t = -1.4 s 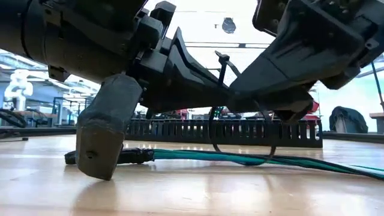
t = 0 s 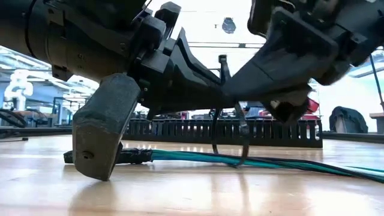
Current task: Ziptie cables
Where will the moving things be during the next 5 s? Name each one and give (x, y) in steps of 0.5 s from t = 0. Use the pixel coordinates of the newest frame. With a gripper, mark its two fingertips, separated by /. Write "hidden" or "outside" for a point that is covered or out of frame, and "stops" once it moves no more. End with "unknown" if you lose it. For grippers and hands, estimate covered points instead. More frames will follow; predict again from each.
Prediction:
black zip tie: (230, 113) (233, 113) (236, 114) (239, 114) (239, 114) (239, 114) (239, 114) (239, 114) (239, 114) (235, 112) (222, 114)
multicolored cable bundle: (225, 161) (227, 160) (229, 159) (231, 158) (231, 158) (231, 158) (231, 158) (231, 157) (231, 156) (231, 156) (230, 159)
left gripper: (235, 101)/(233, 98) (234, 104)/(232, 101) (234, 106)/(231, 103) (233, 109)/(230, 106) (233, 109)/(230, 106) (233, 109)/(230, 106) (233, 109)/(231, 106) (235, 109)/(233, 106) (238, 110)/(236, 107) (236, 119)/(234, 116) (230, 132)/(228, 128)
right gripper: (223, 90)/(225, 95) (232, 72)/(230, 87) (241, 54)/(236, 78) (250, 36)/(241, 70) (220, 39)/(218, 67) (211, 41)/(211, 64) (209, 49)/(208, 65) (208, 54)/(208, 68) (208, 60)/(209, 67) (201, 49)/(203, 54) (206, 46)/(208, 51)

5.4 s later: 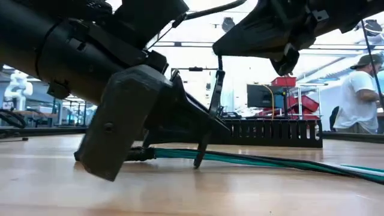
black zip tie: (210, 110) (191, 120) (190, 116) (187, 112) (191, 113) (196, 114) (194, 114) (192, 111) (181, 109) (192, 111) (202, 100)
multicolored cable bundle: (229, 160) (233, 160) (234, 161) (239, 162) (243, 162) (243, 162) (235, 162) (231, 161) (214, 159) (214, 162) (216, 158)
left gripper: (230, 134)/(228, 131) (194, 123)/(192, 120) (209, 115)/(207, 113) (210, 114)/(207, 111) (210, 119)/(208, 117) (220, 120)/(218, 117) (225, 118)/(223, 115) (227, 120)/(225, 117) (224, 121)/(221, 118) (214, 119)/(211, 116) (232, 108)/(229, 105)
right gripper: (213, 47)/(215, 52) (224, 65)/(226, 70) (220, 68)/(223, 72) (228, 73)/(231, 77) (240, 79)/(243, 83) (242, 79)/(244, 83) (233, 67)/(236, 71) (220, 53)/(223, 57) (232, 71)/(234, 75) (227, 44)/(230, 49) (240, 38)/(241, 50)

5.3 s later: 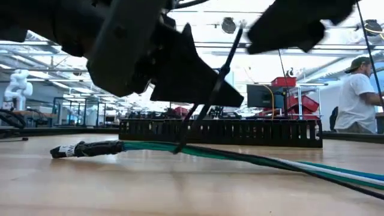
black zip tie: (208, 93) (213, 83) (211, 79) (210, 78) (211, 80) (216, 87) (221, 96) (227, 98) (230, 87) (228, 74) (227, 72)
multicolored cable bundle: (218, 156) (215, 148) (215, 148) (213, 149) (211, 151) (210, 154) (208, 158) (211, 159) (228, 153) (249, 147) (256, 144)
left gripper: (242, 101)/(240, 98) (251, 88)/(248, 85) (250, 90)/(247, 87) (248, 91)/(246, 88) (248, 91)/(245, 88) (240, 106)/(237, 102) (229, 124)/(226, 120) (229, 94)/(223, 96) (240, 40)/(230, 51) (240, 57)/(233, 65) (240, 62)/(236, 67)
right gripper: (248, 34)/(247, 50) (251, 31)/(251, 54) (237, 45)/(239, 64) (233, 46)/(233, 64) (213, 27)/(212, 49) (214, 35)/(214, 52) (222, 50)/(224, 60) (227, 59)/(230, 65) (228, 51)/(231, 57) (224, 39)/(226, 46) (220, 35)/(223, 40)

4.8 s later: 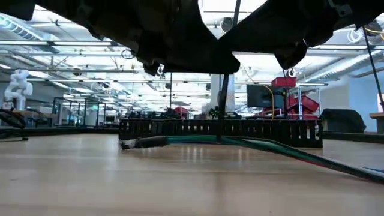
black zip tie: (227, 73) (227, 71) (232, 83) (227, 92) (226, 96) (226, 96) (224, 97) (222, 98) stops
multicolored cable bundle: (252, 146) (261, 140) (259, 150) (259, 156) (259, 158) (259, 158) (260, 156) (264, 155) (270, 154) (271, 154) (274, 155)
left gripper: (239, 64)/(234, 69) (243, 59)/(240, 63) (245, 74)/(242, 77) (241, 90)/(239, 94) (241, 96)/(238, 99) (241, 94)/(238, 98) (231, 72)/(228, 77) (211, 48)/(206, 52) (206, 68)/(200, 71) (217, 85)/(211, 88) (223, 86)/(219, 89)
right gripper: (218, 41)/(221, 47) (223, 25)/(226, 30) (232, 28)/(235, 32) (239, 47)/(239, 60) (234, 59)/(235, 71) (224, 66)/(227, 72) (224, 67)/(227, 73) (223, 63)/(226, 68) stops

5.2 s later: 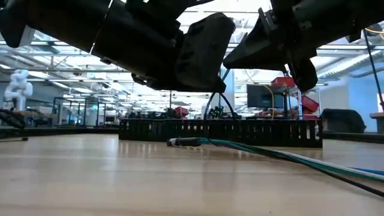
black zip tie: (221, 97) (222, 90) (224, 83) (225, 77) (224, 80) (228, 81) (231, 82) (233, 79) (235, 91) (239, 98) (242, 99)
multicolored cable bundle: (275, 155) (275, 156) (274, 157) (269, 155) (267, 156) (267, 156) (267, 158) stops
left gripper: (225, 86)/(222, 89) (221, 109)/(218, 111) (217, 128)/(214, 129) (215, 129)/(212, 131) (214, 128)/(211, 130) (219, 131)/(216, 134) (222, 145)/(219, 147) (225, 147)/(222, 148) (227, 123)/(225, 126) (217, 94)/(214, 97) (202, 95)/(199, 97)
right gripper: (223, 61)/(226, 66) (223, 41)/(226, 47) (226, 21)/(229, 26) (237, 4)/(240, 9) (237, 13)/(240, 18) (240, 18)/(243, 22) (244, 17)/(247, 21) (244, 7)/(247, 11) (253, 37)/(256, 41) (266, 60)/(268, 64) (275, 66)/(278, 70)

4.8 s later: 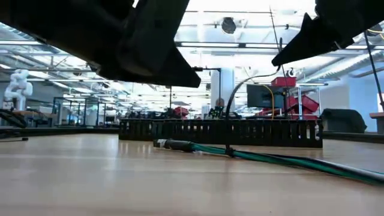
black zip tie: (240, 97) (245, 102) (252, 110) (194, 99) (153, 119) (144, 113) (144, 123) (176, 81) (137, 90) (139, 90) (140, 90)
multicolored cable bundle: (269, 159) (269, 159) (267, 158) (253, 158) (234, 160) (234, 160) (230, 158) (228, 152) (225, 151) stops
left gripper: (200, 80)/(197, 84) (205, 116)/(200, 118) (203, 140)/(196, 139) (180, 145)/(174, 143) (158, 106)/(154, 108) (160, 72)/(157, 76) (168, 128)/(161, 129) (160, 143)/(151, 143) (157, 108)/(152, 110) (143, 102)/(139, 105) (131, 98)/(128, 101)
right gripper: (272, 61)/(274, 65) (280, 74)/(283, 78) (305, 89)/(308, 93) (328, 89)/(331, 94) (307, 56)/(311, 61) (303, 151)/(310, 156) (288, 158)/(298, 168) (279, 93)/(283, 98) (296, 55)/(301, 59) outside outside

